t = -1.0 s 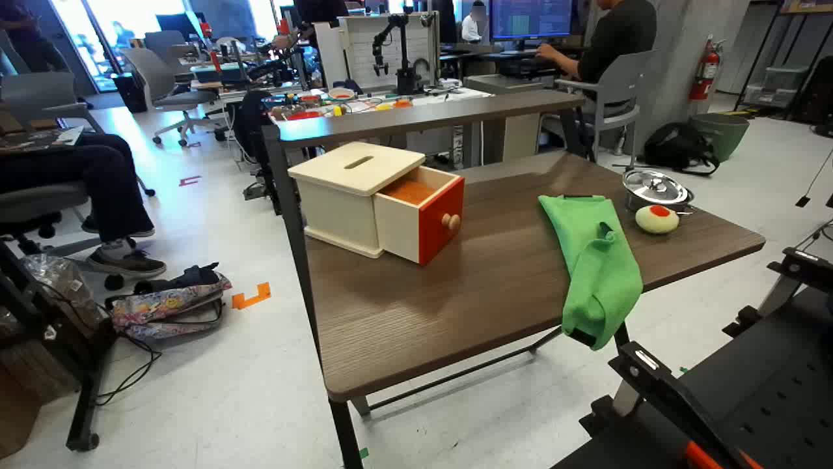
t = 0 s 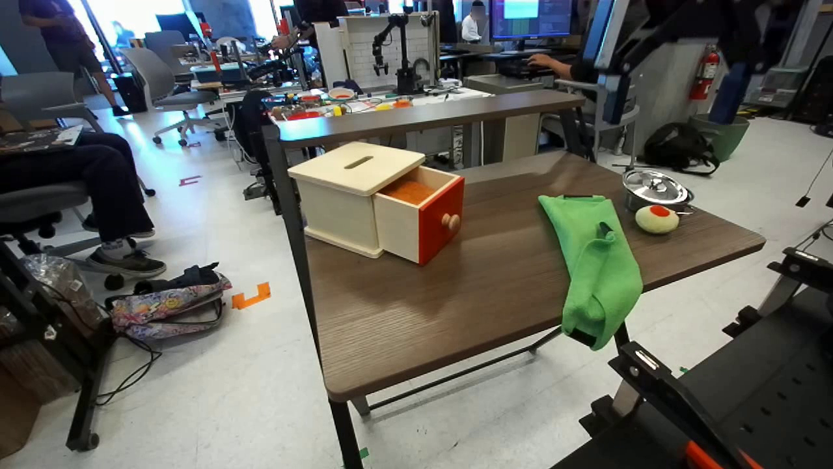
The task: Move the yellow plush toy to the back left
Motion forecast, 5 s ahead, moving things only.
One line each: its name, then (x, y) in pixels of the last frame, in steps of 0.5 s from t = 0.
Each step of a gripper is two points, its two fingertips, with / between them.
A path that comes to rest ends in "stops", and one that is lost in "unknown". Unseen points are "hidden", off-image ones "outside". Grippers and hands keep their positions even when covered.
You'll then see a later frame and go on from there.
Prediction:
yellow plush toy with red top: (657, 219) (657, 219) (657, 219) (657, 219) (644, 216) (634, 212) (621, 171) (594, 114) (527, 100) (492, 151) (492, 182)
gripper: (718, 120)/(618, 121) (669, 189)/(592, 177) (687, 194)/(617, 180) (690, 214)/(624, 201) (667, 222)/(610, 211) (645, 226)/(621, 221) (631, 193)/(619, 190) (600, 115)/(587, 111) (522, 107)/(511, 102) (497, 162)/(487, 158) (498, 193)/(489, 190)

